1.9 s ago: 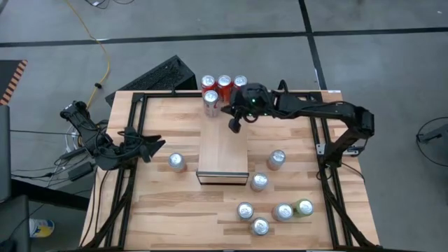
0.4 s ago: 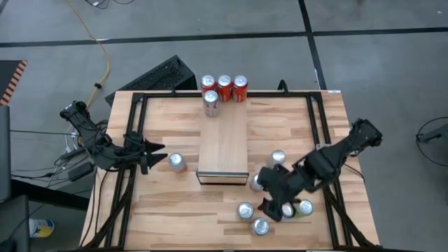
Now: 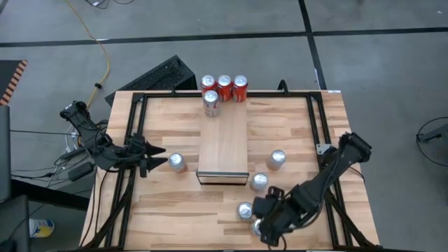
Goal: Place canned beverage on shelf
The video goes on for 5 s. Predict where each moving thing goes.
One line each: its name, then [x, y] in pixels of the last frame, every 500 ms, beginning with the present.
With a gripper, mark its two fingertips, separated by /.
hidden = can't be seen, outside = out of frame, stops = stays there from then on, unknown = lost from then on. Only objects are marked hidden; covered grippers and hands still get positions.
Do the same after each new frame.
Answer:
silver soda can: [259, 226] [259, 226] [259, 226] hidden hidden hidden hidden [242, 155] [253, 122] [261, 125] [264, 129]
robot's left gripper: [166, 150]/[168, 159] [166, 153]/[168, 162] [166, 153]/[167, 162] [166, 153]/[167, 162] [166, 153]/[168, 161] [166, 152]/[168, 161] [166, 152]/[168, 160] [166, 150]/[168, 158] [165, 148]/[168, 156] [164, 143]/[167, 151] [163, 142]/[167, 150]
robot's right gripper: [260, 230]/[263, 212] [257, 233]/[261, 216] [256, 230]/[261, 213] [257, 232]/[262, 215] [258, 233]/[262, 217] [263, 230]/[265, 216] [259, 206]/[258, 191] [249, 161]/[249, 147] [259, 128]/[259, 115] [278, 125]/[275, 113] [265, 133]/[261, 123]

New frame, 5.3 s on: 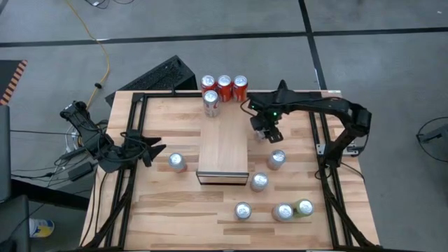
silver soda can: [263, 132] [265, 133] [266, 134] [267, 134] [267, 134] [267, 134] [267, 134] [262, 127] [254, 118] [247, 109] [243, 111]
robot's right gripper: [265, 136]/[261, 127] [269, 138]/[265, 127] [272, 136]/[271, 120] [266, 127]/[281, 120] [261, 135]/[277, 128] [262, 135]/[274, 128] [265, 133]/[273, 127] [268, 127]/[273, 119] [261, 110]/[266, 101] [253, 108]/[256, 99] [245, 112]/[246, 101]

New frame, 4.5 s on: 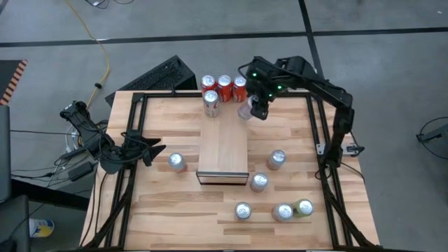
silver soda can: [247, 109] [243, 111] [239, 114] [239, 115] [242, 115] [243, 115] [244, 115] [240, 113] [235, 112] [233, 111] [231, 109]
robot's right gripper: [253, 108]/[256, 99] [245, 112]/[246, 101] [243, 116]/[243, 105] [243, 117]/[243, 104] [239, 116]/[239, 101] [245, 102]/[250, 88] [254, 115]/[257, 112] [251, 120]/[252, 119] [244, 117]/[244, 117] [242, 111]/[242, 111] [238, 110]/[238, 110]

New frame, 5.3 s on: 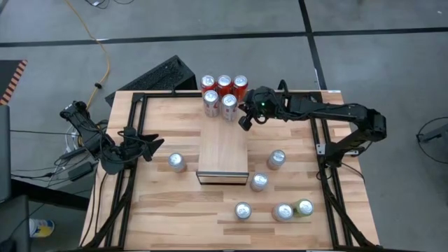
robot's left gripper: [160, 135]/[164, 140] [160, 135]/[164, 141] [160, 135]/[164, 141] [160, 135]/[164, 141] [160, 135]/[164, 141] [160, 135]/[164, 141] [160, 135]/[164, 141] [160, 135]/[164, 141] [162, 145]/[166, 152] [163, 149]/[166, 158] [163, 149]/[166, 158]
robot's right gripper: [239, 106]/[239, 106] [235, 110]/[235, 110] [235, 109]/[235, 109] [234, 105]/[234, 105] [234, 106]/[234, 106] [232, 107]/[232, 107] [259, 128]/[259, 128] [264, 183]/[262, 171] [248, 218]/[242, 202] [251, 225]/[241, 211] [248, 225]/[238, 208]

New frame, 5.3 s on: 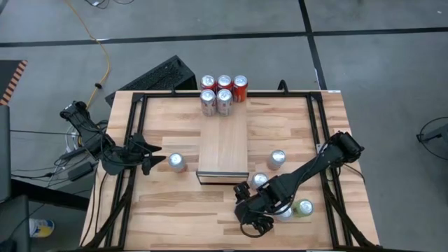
silver soda can: hidden hidden hidden hidden [253, 195] [251, 170] [249, 144] [247, 119] [248, 109] [246, 113] [242, 118]
robot's left gripper: [163, 149]/[166, 157] [163, 149]/[166, 157] [163, 149]/[166, 157] [163, 149]/[166, 157] [163, 149]/[166, 157] [163, 147]/[166, 155] [162, 146]/[166, 154] [162, 145]/[166, 153] [161, 140]/[165, 147] stops
robot's right gripper: [248, 223]/[238, 205] [245, 221]/[237, 204] [245, 218]/[240, 206] [249, 215]/[244, 203] [259, 201]/[254, 188] [270, 153]/[268, 140] [255, 136]/[250, 124] [250, 123]/[246, 111] [250, 113]/[247, 101] [249, 117]/[245, 106] [245, 123]/[240, 111]

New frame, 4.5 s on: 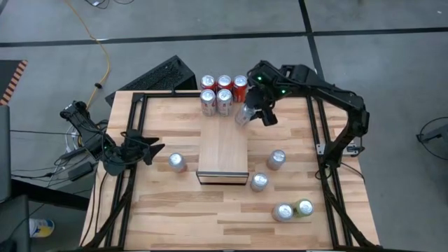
robot's right gripper: [249, 117]/[245, 106] [245, 123]/[240, 111] [243, 122]/[238, 106] [243, 113]/[240, 95] [258, 121]/[258, 116] [249, 132]/[249, 132] [250, 126]/[250, 126] [249, 117]/[249, 117] [250, 106]/[250, 106] [244, 119]/[244, 119] [240, 118]/[240, 118]

